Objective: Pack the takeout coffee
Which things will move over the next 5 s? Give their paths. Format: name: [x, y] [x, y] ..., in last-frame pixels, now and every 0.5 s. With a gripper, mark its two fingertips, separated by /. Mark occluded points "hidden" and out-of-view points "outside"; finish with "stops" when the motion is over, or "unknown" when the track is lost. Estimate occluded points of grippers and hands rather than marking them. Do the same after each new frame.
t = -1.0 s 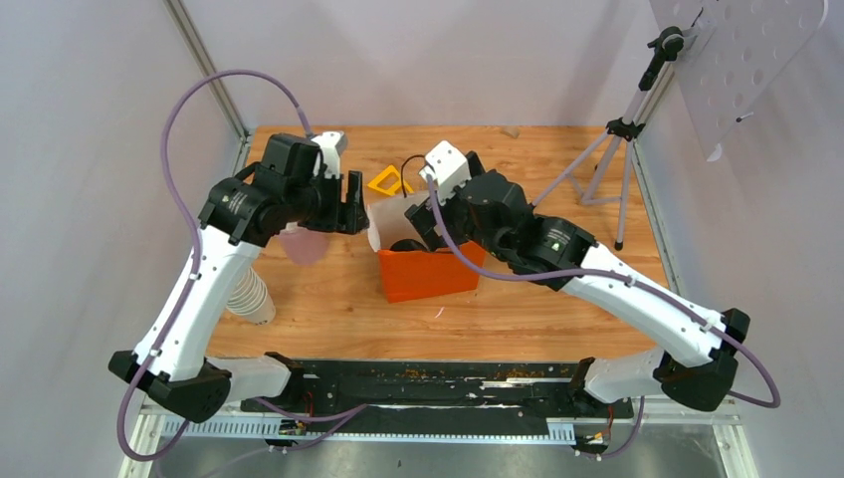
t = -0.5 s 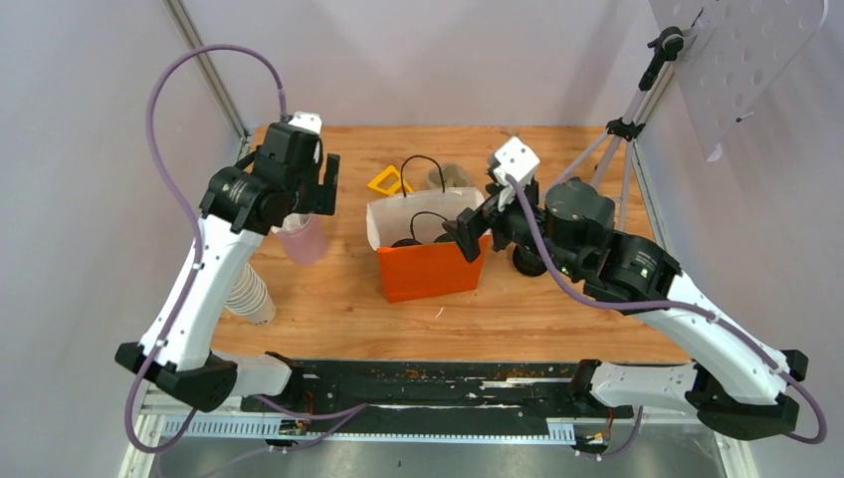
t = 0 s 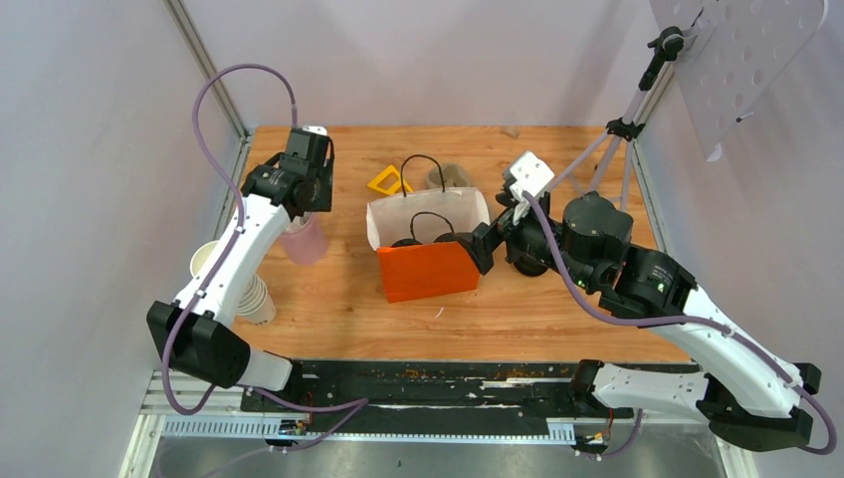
white wrapped straw: hidden hidden hidden [304, 152] [360, 157] [407, 179] [424, 217] [414, 226] stops
robot's left gripper: [297, 201]/[319, 202] [302, 192]/[307, 192] [291, 170]/[291, 170] [273, 145]/[273, 145] [313, 146]/[313, 146] [359, 168]/[359, 168] [389, 197]/[391, 197] [336, 174]/[354, 174] [273, 222]/[290, 220] [263, 211]/[280, 209] [266, 208]/[278, 207]
robot's right gripper: [456, 234]/[495, 197] [457, 237]/[495, 200] [456, 236]/[493, 198] [466, 212]/[511, 178] [464, 204]/[511, 173] [475, 199]/[523, 170] [479, 199]/[528, 172] [482, 203]/[531, 176] [481, 209]/[529, 182] [493, 217]/[541, 192] [497, 220]/[545, 195]

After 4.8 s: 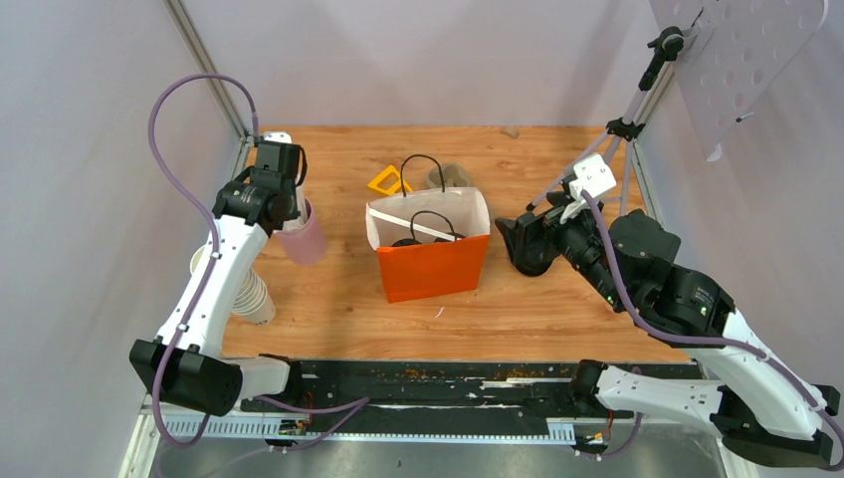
white wrapped straw: hidden hidden [287, 206] [285, 197] [266, 172] [307, 156] [393, 150] [425, 187] [431, 218] hidden hidden
robot's left gripper: [266, 210]/[280, 209] [273, 206]/[273, 206] [271, 184]/[271, 184] [273, 189]/[273, 189] [255, 149]/[255, 149] [283, 132]/[283, 132] [345, 111]/[345, 111] [387, 154]/[387, 154] [415, 188]/[415, 188] [378, 186]/[392, 188] [334, 182]/[370, 192]
robot's right gripper: [498, 219]/[546, 194] [496, 220]/[544, 195] [491, 221]/[538, 196] [486, 221]/[533, 195] [486, 219]/[533, 193] [500, 216]/[549, 191] [514, 213]/[564, 190] [520, 213]/[571, 192] [522, 212]/[574, 192] [514, 219]/[564, 200] [500, 229]/[549, 215]

